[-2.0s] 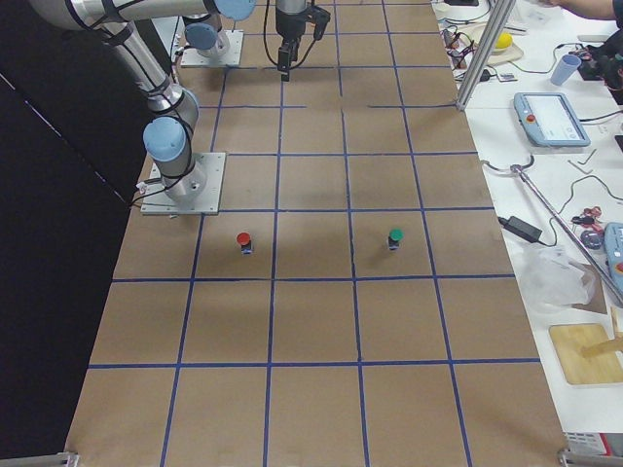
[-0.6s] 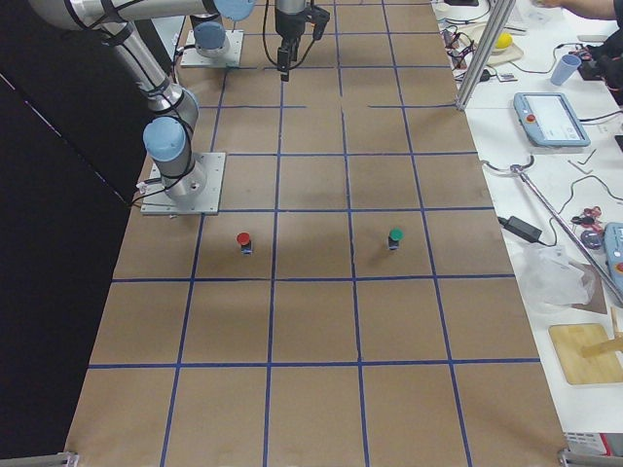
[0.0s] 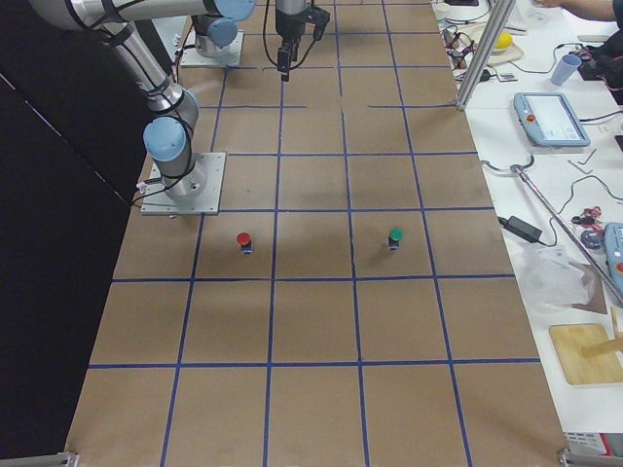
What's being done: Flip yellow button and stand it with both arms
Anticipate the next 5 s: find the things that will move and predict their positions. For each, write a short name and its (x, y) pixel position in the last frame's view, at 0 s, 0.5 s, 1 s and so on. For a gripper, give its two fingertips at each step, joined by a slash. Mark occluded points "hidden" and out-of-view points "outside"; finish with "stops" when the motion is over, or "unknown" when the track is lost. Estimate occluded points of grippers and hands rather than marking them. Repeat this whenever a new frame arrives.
robot's left gripper: outside (316, 6)/(321, 15) (315, 12)/(319, 20) (319, 12)/(320, 16) outside/(328, 1) outside (333, 4)/outside outside outside stops
robot's right gripper: (293, 63)/(285, 81) (294, 63)/(285, 81) (293, 63)/(285, 81) (293, 63)/(285, 81) (295, 63)/(286, 81) (301, 58)/(289, 77) (315, 36)/(295, 57) (331, 8)/(304, 26) outside outside outside

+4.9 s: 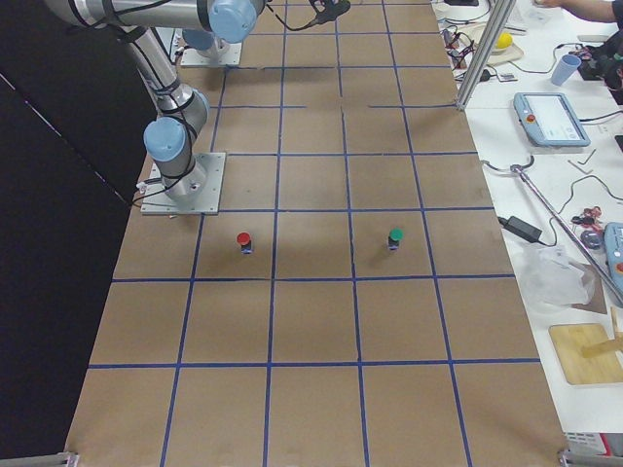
yellow push button: hidden hidden hidden hidden hidden hidden hidden hidden (316, 119) (316, 138) (315, 171)
robot's right gripper: outside outside outside outside outside outside outside (348, 33)/(338, 43) (325, 93)/(320, 104) (316, 137)/(315, 148) (309, 170)/(312, 181)

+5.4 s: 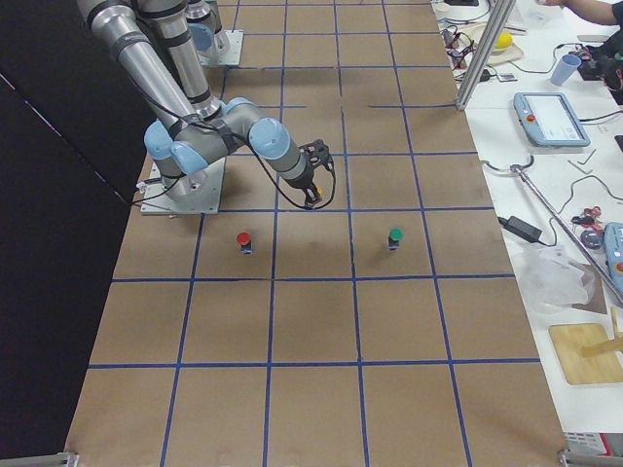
yellow push button: (314, 196) (318, 220) (320, 232) stops
robot's right gripper: (313, 187)/(318, 197) (317, 213)/(323, 222) (318, 227)/(325, 236) (318, 227)/(325, 237) (317, 228)/(324, 238) (314, 225)/(326, 243) (311, 212)/(322, 237) (307, 187)/(311, 214) (320, 143)/(311, 170) (325, 90)/(312, 111) (314, 58)/(302, 76)

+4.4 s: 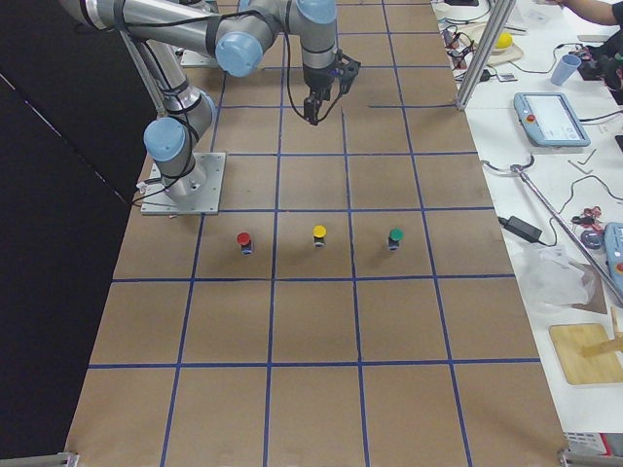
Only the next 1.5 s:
robot's right gripper: (326, 104)/(314, 127) (318, 63)/(305, 82) (308, 60)/(296, 78) (307, 66)/(295, 82)

